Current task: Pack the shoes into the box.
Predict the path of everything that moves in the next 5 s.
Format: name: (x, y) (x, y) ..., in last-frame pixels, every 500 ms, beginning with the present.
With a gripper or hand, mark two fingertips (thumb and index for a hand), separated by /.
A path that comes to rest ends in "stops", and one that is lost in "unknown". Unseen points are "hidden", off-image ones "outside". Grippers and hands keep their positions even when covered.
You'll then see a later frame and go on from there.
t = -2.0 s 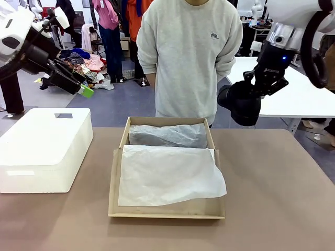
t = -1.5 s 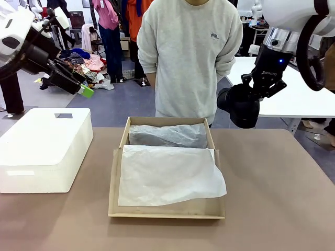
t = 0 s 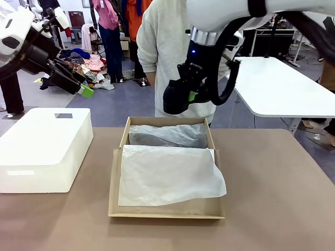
black leather shoe: (184, 96) (184, 97) (181, 99) (175, 106) (172, 110) (168, 118) (167, 120) (167, 123) (167, 127) (166, 131) (166, 135)
robot's right gripper: (191, 100)/(190, 99) (187, 100)/(186, 99) (186, 101)/(185, 101) (170, 111)/(169, 110) (162, 114)/(162, 114) (157, 123)/(157, 122) (157, 125)/(157, 124) (157, 127)/(157, 126) (156, 131)/(156, 130) (155, 134)/(155, 133) (154, 138)/(154, 138)

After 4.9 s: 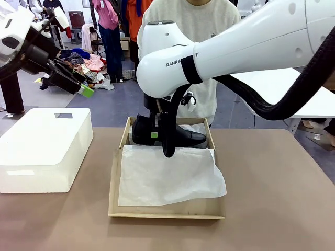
black leather shoe: (166, 134) (166, 139) (166, 140) (167, 143) (167, 147) stops
white tissue paper sheet: (169, 175) (169, 176) (169, 176) (167, 174) (163, 171) (163, 171) (163, 171) (163, 171) (162, 170) stops
hand on the left: outside outside outside outside outside outside (154, 111)/(152, 115) (149, 112)/(145, 117) (155, 128)/(150, 132) (158, 138)/(153, 144) (157, 142)/(152, 150)
robot's right gripper: (155, 137)/(155, 137) (154, 144)/(154, 143) (154, 145)/(154, 144) (153, 144)/(154, 134) (154, 135)/(156, 118) (155, 136)/(156, 119) (187, 133)/(174, 117) (232, 125)/(205, 117) (238, 128)/(209, 123) (238, 127)/(210, 123) (261, 119)/(234, 124)

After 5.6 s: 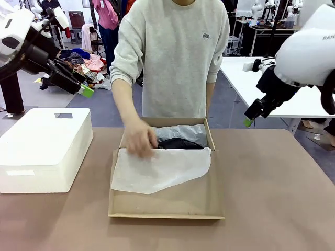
white tissue paper sheet: (159, 168) (162, 157) (169, 137) (170, 132) (168, 137) stops
hand on the left: (156, 146)/(150, 156) (162, 155)/(159, 175) (171, 120)/(170, 126) (168, 115)/(166, 121) (162, 122)/(155, 128) (161, 116)/(152, 121) (158, 105)/(153, 109) (150, 113)/(147, 116) outside outside outside
hand on the right: outside outside (199, 106)/(202, 113) (188, 112)/(188, 123) (182, 111)/(188, 127) (192, 111)/(199, 125) (213, 118)/(217, 123) (215, 127)/(219, 129) outside outside outside
robot's right gripper: (264, 116)/(247, 124) (266, 120)/(251, 126) (263, 122)/(252, 130) (268, 120)/(266, 131) (267, 115)/(267, 121) (262, 117)/(262, 118) (263, 117)/(263, 117) (260, 118)/(260, 118) (247, 124)/(247, 124) (240, 137)/(240, 137) (238, 148)/(238, 148)

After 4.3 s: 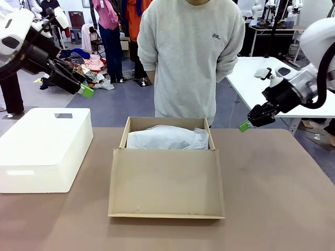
cardboard shoebox lid: (166, 184) (166, 184) (166, 184) (166, 184) (166, 184) (166, 184) (166, 184) (166, 184) (166, 183) (166, 177) (166, 155)
robot's right gripper: (241, 130)/(242, 130) (238, 143)/(238, 143) (239, 151)/(239, 151) (239, 151)/(239, 151) (231, 159)/(231, 159) (226, 170)/(227, 170) (220, 172)/(220, 172) (218, 174)/(218, 174) (214, 177)/(214, 177) (215, 177)/(216, 177) (214, 161)/(214, 161)

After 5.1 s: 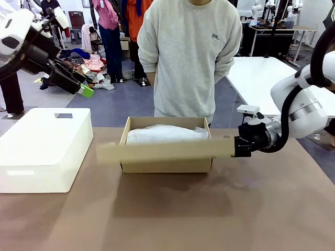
cardboard shoebox lid: (166, 151) (167, 124) (167, 122) (167, 132) stops
hand on the left: outside outside outside outside outside outside (141, 122)/(138, 128) (140, 123)/(136, 129) (138, 125)/(135, 131) (130, 124)/(127, 130) (128, 124)/(125, 130)
hand on the right: outside outside outside outside outside outside (219, 128)/(223, 132) (214, 127)/(218, 132) (206, 127)/(209, 131) (204, 127)/(208, 132) (203, 127)/(207, 131)
robot's left gripper: (92, 94)/(84, 81) (92, 94)/(84, 81) (92, 94)/(84, 81) (92, 94)/(84, 81) (92, 94)/(84, 81) (92, 94)/(84, 81) (92, 94)/(84, 81) (95, 88)/(88, 79) (117, 75)/(112, 73) (130, 88)/(129, 87) (136, 91)/(135, 90)
robot's right gripper: (214, 157)/(215, 157) (215, 145)/(216, 145) (211, 133)/(211, 133) (211, 128)/(211, 128) (212, 130)/(212, 130) (220, 119)/(220, 120) (231, 111)/(234, 115) (239, 115)/(243, 122) (244, 117)/(244, 127) (251, 108)/(245, 120) (251, 109)/(246, 121)

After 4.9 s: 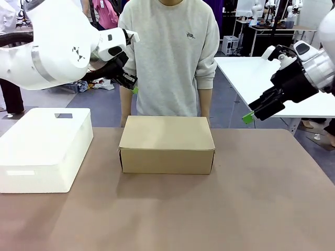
robot's left gripper: (136, 91)/(135, 91) (136, 90)/(135, 90) (142, 96)/(141, 95) (152, 102)/(151, 102) (159, 107)/(158, 107) (165, 111)/(164, 111) (166, 118)/(165, 117) (167, 118)/(166, 118) (164, 108)/(163, 107) stops
robot's right gripper: (251, 109)/(245, 121) (252, 109)/(246, 121) (256, 104)/(248, 115) (272, 91)/(259, 104) (276, 82)/(260, 98) stops

